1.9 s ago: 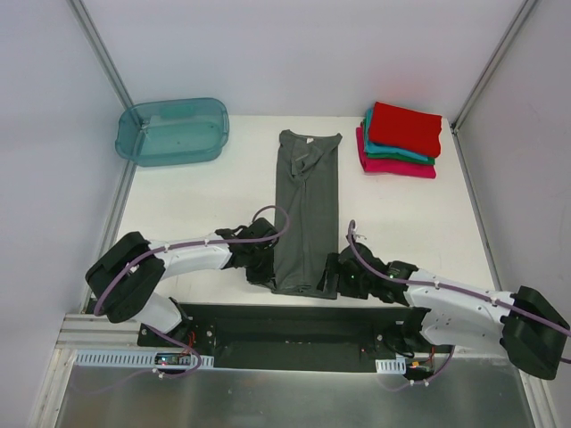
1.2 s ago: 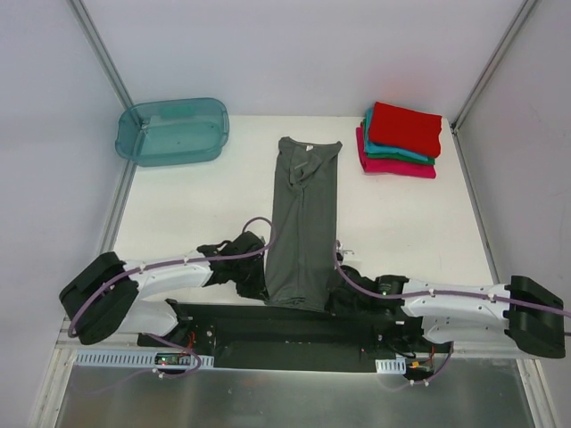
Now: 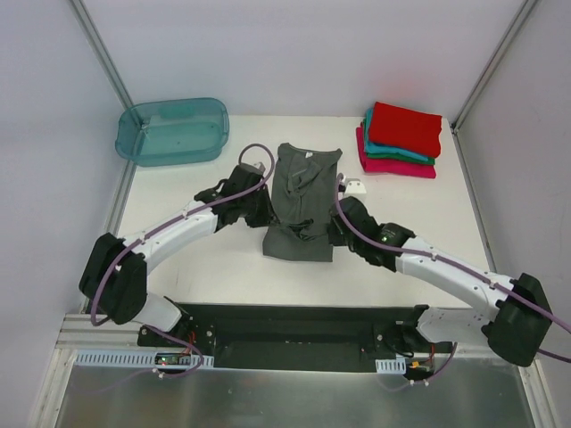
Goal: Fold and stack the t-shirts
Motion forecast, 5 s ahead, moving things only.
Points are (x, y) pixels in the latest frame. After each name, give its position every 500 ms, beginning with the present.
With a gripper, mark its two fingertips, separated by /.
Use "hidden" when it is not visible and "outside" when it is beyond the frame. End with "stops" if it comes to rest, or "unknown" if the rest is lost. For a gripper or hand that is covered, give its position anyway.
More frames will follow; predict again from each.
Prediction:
robot's left gripper: (278, 222)/(279, 222) (278, 196)/(279, 195) (281, 195)/(281, 195) (269, 193)/(293, 186) (243, 220)/(270, 212) (235, 235)/(262, 226) (249, 239)/(270, 231) (264, 236)/(275, 231) (271, 234)/(271, 234) stops
robot's right gripper: (330, 229)/(330, 229) (334, 207)/(334, 207) (333, 203)/(333, 203) (321, 193)/(342, 196) (293, 210)/(318, 210) (289, 188)/(313, 189) (292, 227)/(314, 222) (300, 245)/(323, 243) (308, 243)/(331, 241) (324, 245)/(346, 246) (323, 246)/(335, 248)

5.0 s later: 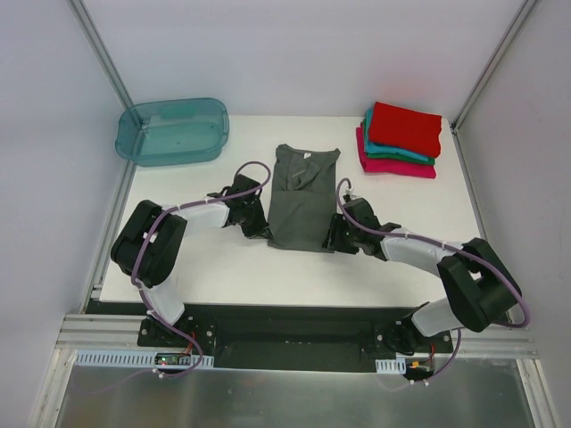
dark grey t-shirt: (303, 199) (297, 217) (299, 254) (300, 260) (302, 258) (303, 256) (305, 254) (311, 253) (311, 253) (311, 253) (309, 244)
robot's left gripper: (271, 236)/(271, 236) (267, 257)/(268, 256) (252, 273)/(253, 273) (253, 265)/(253, 265) (264, 238)/(265, 238) (271, 227)/(271, 227) (277, 220)/(278, 220) (267, 216)/(281, 212) (273, 223)/(300, 216) (297, 233)/(322, 226) (297, 214)/(320, 203)
robot's right gripper: (323, 245)/(333, 247) (325, 260)/(325, 260) (328, 296)/(328, 296) (332, 293)/(332, 293) (341, 268)/(341, 268) (344, 255)/(344, 255) (349, 244)/(349, 244) (348, 241)/(359, 248) (341, 232)/(360, 242) (335, 235)/(353, 244) (337, 240)/(357, 248)

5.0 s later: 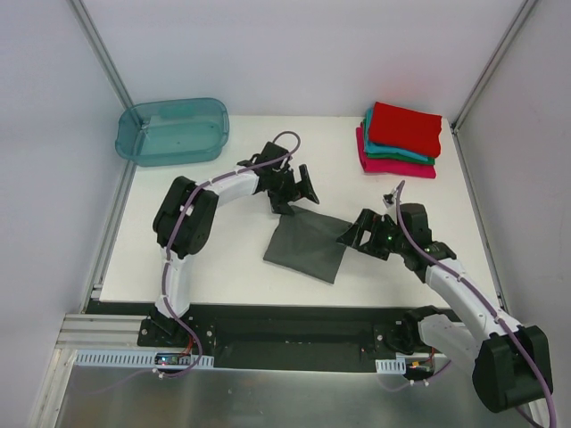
dark grey t-shirt: (309, 243) (304, 243) (305, 242) (306, 241) (306, 241) (305, 240) (300, 238) (303, 227) (326, 199) (350, 160) (359, 121)
robot's left gripper: (296, 213)/(319, 202) (282, 207)/(308, 197) (274, 209)/(300, 200) (268, 214)/(293, 203) (227, 226)/(254, 214) (219, 239)/(247, 227) (219, 240)/(247, 228) (215, 239)/(242, 226) (202, 237)/(230, 223) (198, 237)/(226, 223) (192, 237)/(220, 222)
robot's right gripper: (338, 240)/(358, 248) (330, 228)/(350, 234) (314, 212)/(336, 219) (317, 211)/(339, 217) (335, 228)/(359, 236) (325, 242)/(350, 247) (315, 244)/(332, 245) (320, 225)/(320, 225) (347, 180)/(348, 180) (360, 150)/(360, 150) (364, 113)/(365, 113)

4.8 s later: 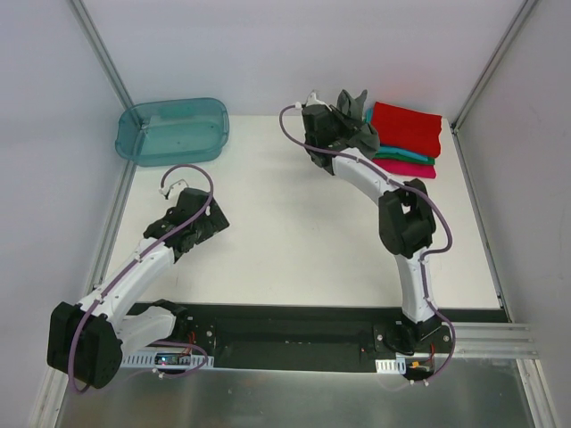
dark grey t-shirt: (355, 129) (366, 108) (374, 103) (383, 106) (386, 119) (392, 125) (396, 127) stops
robot's left gripper: (194, 236)/(222, 221) (191, 237)/(219, 222) (191, 239)/(219, 224) (192, 244)/(221, 230) (195, 244)/(223, 230) (198, 243)/(226, 230) (199, 244)/(227, 230) (200, 244)/(228, 231) (201, 244)/(229, 231) (201, 245)/(229, 232) (201, 239)/(229, 224)
robot's right gripper: (362, 123)/(362, 123) (376, 99)/(376, 99) (381, 95)/(381, 95) (392, 101)/(392, 101) (403, 118)/(403, 118) (411, 123)/(411, 123) (416, 130)/(416, 130) (424, 121)/(450, 126) (407, 116)/(434, 126) (405, 127)/(427, 140) (419, 131)/(441, 146)

